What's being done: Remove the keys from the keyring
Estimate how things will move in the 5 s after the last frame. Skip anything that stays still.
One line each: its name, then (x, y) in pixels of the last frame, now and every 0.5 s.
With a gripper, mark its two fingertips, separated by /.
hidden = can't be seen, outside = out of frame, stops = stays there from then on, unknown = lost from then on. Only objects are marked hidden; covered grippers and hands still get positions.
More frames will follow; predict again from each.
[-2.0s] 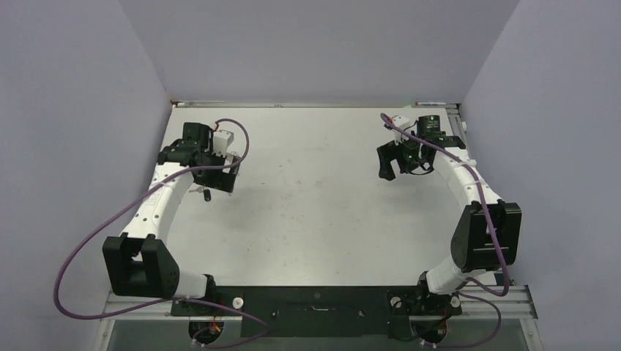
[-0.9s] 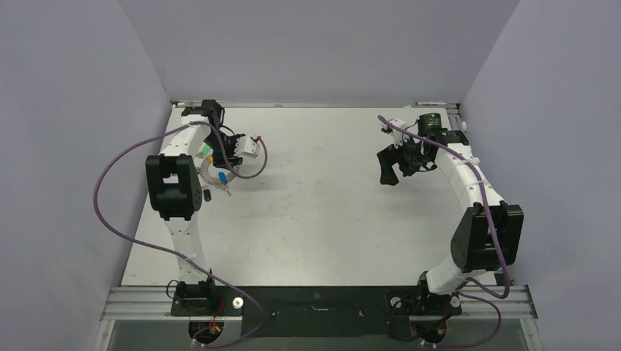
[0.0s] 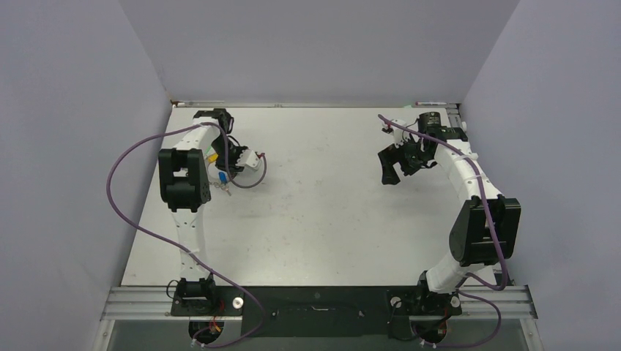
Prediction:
large metal keyring with colored keys: (216, 172) (218, 173) (247, 170) (282, 153) (290, 139) (294, 145) (298, 137) (306, 128) (303, 138) (300, 147) (293, 128)
robot's left gripper: (237, 170)/(234, 175) (241, 175)/(240, 176) (257, 155)/(258, 157) (274, 138)/(275, 139) (283, 123)/(284, 123) (295, 123)/(296, 123) (298, 122)/(301, 123) (251, 113)/(266, 119) (279, 134)/(286, 146) (294, 145)/(295, 146) (284, 127)/(285, 126)
robot's right gripper: (383, 183)/(401, 169) (382, 179)/(400, 167) (373, 154)/(394, 146) (343, 143)/(363, 133) (307, 146)/(323, 125) (292, 139)/(309, 119) (300, 134)/(302, 132) (313, 123)/(314, 122) (310, 131)/(310, 129) (308, 138)/(308, 136) (331, 115)/(343, 111)

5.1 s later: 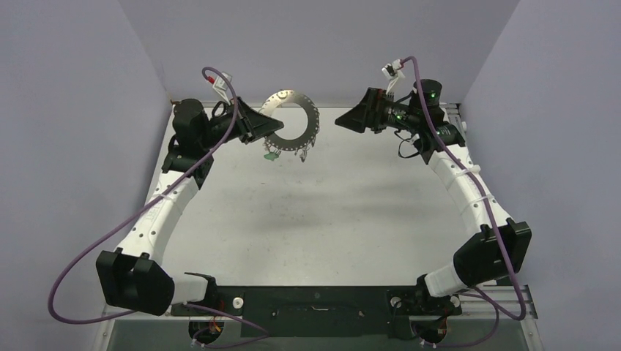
large metal keyring with colored keys: (290, 121) (290, 121) (289, 118) (294, 115) (298, 113) (305, 108) (302, 108) (302, 103) stops
robot's left gripper: (282, 124)/(283, 123) (283, 125)/(283, 123) (283, 122)/(283, 120) (290, 122)/(290, 120) (289, 131)/(291, 122) (264, 143)/(275, 144) (280, 147)/(291, 156) (283, 142)/(293, 149) (286, 137)/(297, 145) (288, 134)/(296, 139) (293, 135)/(294, 136)
robot's right gripper: (335, 122)/(348, 120) (312, 141)/(323, 141) (292, 140)/(299, 144) (292, 130)/(297, 134) (297, 129)/(298, 130) (302, 122)/(303, 124) (301, 123)/(302, 124) (300, 119)/(301, 120) (300, 118)/(301, 119) (300, 117)/(301, 118) (305, 115)/(306, 116)

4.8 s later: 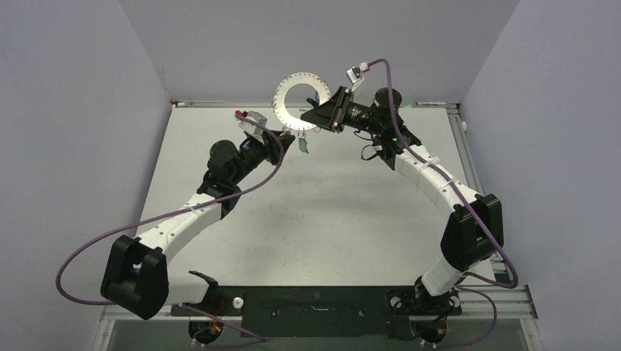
large metal keyring with colored keys: (302, 102) (311, 110) (316, 140) (324, 170) (328, 194) (323, 189) (318, 195) (314, 189) (314, 184) (316, 182) (318, 176)
robot's left gripper: (291, 133)/(294, 135) (290, 141)/(291, 142) (295, 158)/(296, 159) (304, 179)/(305, 181) (305, 187)/(306, 188) (306, 182)/(306, 184) (308, 181)/(308, 183) (309, 174)/(309, 176) (313, 161)/(313, 163) (316, 154)/(315, 156) (320, 144)/(320, 146)
robot's right gripper: (301, 117)/(302, 118) (310, 125)/(310, 126) (314, 154)/(315, 156) (323, 180)/(325, 184) (335, 195)/(343, 206) (344, 176)/(356, 177) (353, 165)/(367, 152) (354, 161)/(365, 144) (345, 171)/(352, 148) (336, 165)/(339, 147) (327, 165)/(328, 150)

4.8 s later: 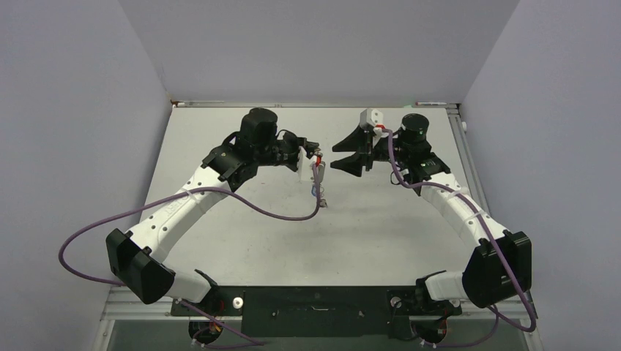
large metal keyring with colored keys: (318, 176) (318, 174) (319, 171) (320, 165) (321, 161) (321, 160) (325, 153) (331, 143) (327, 146) (317, 153) (312, 158)
robot's left gripper: (319, 146)/(319, 148) (322, 143)/(322, 145) (324, 141)/(323, 143) (321, 137)/(321, 139) (313, 134)/(313, 136) (312, 135)/(312, 137) (315, 134)/(315, 136) (311, 114)/(316, 138) (312, 105)/(315, 120) (315, 127)/(315, 132) (312, 126)/(312, 132)
robot's right gripper: (330, 164)/(331, 149) (323, 160)/(323, 148) (321, 156)/(321, 151) (322, 148)/(322, 146) (323, 143)/(324, 141) (326, 141)/(327, 138) (327, 134)/(329, 132) (336, 120)/(338, 118) (331, 125)/(332, 122) (321, 133)/(321, 130) (313, 138)/(314, 135)

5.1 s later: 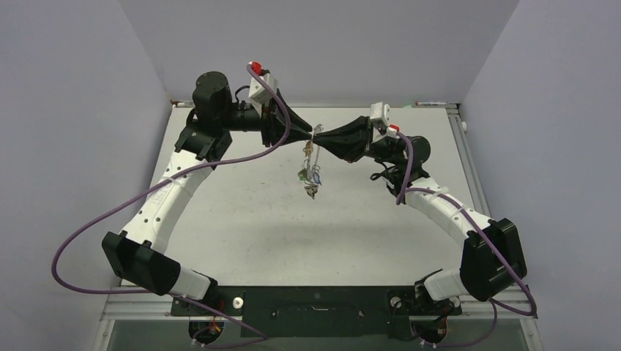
robot's left gripper: (312, 129)/(312, 135) (311, 134)/(311, 135) (305, 133)/(306, 135) (301, 141)/(302, 143) (305, 146)/(305, 147) (307, 145)/(307, 147) (304, 141)/(305, 142) (302, 138)/(302, 140) (300, 121)/(304, 130) (307, 130)/(309, 136) (305, 131)/(305, 133)
robot's right gripper: (313, 138)/(313, 135) (314, 138)/(314, 135) (311, 137)/(313, 126) (312, 144)/(314, 133) (308, 153)/(309, 143) (304, 153)/(304, 150) (305, 148)/(305, 146) (311, 133)/(311, 130) stops

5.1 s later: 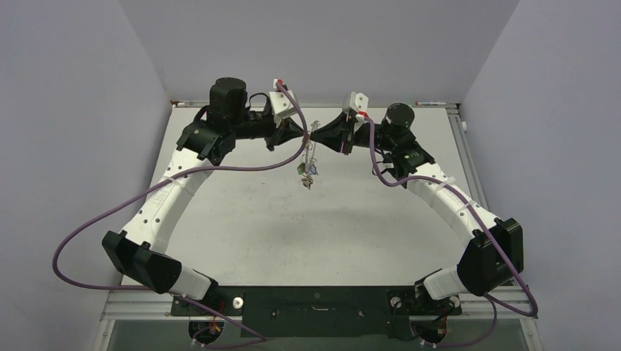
large metal keyring with colored keys: (310, 154) (309, 153) (308, 149) (309, 153) (314, 153) (313, 159) (314, 168) (316, 174) (317, 186) (318, 191) (319, 191)
robot's left gripper: (304, 132)/(304, 133) (306, 139)/(307, 142) (295, 123)/(298, 132) (305, 124)/(306, 131) (310, 130)/(311, 132) (310, 136)/(311, 137) (309, 150)/(309, 152) (312, 155)/(312, 156) (315, 172)/(316, 173) (320, 171)/(320, 173) (320, 173)/(321, 174)
robot's right gripper: (310, 136)/(311, 133) (309, 135)/(310, 132) (313, 129)/(314, 126) (313, 130)/(314, 127) (313, 131)/(314, 128) (322, 146)/(326, 115) (326, 155)/(328, 138) (315, 166)/(315, 154) (322, 182)/(322, 173) (320, 177)/(321, 169) (321, 175)/(321, 173)

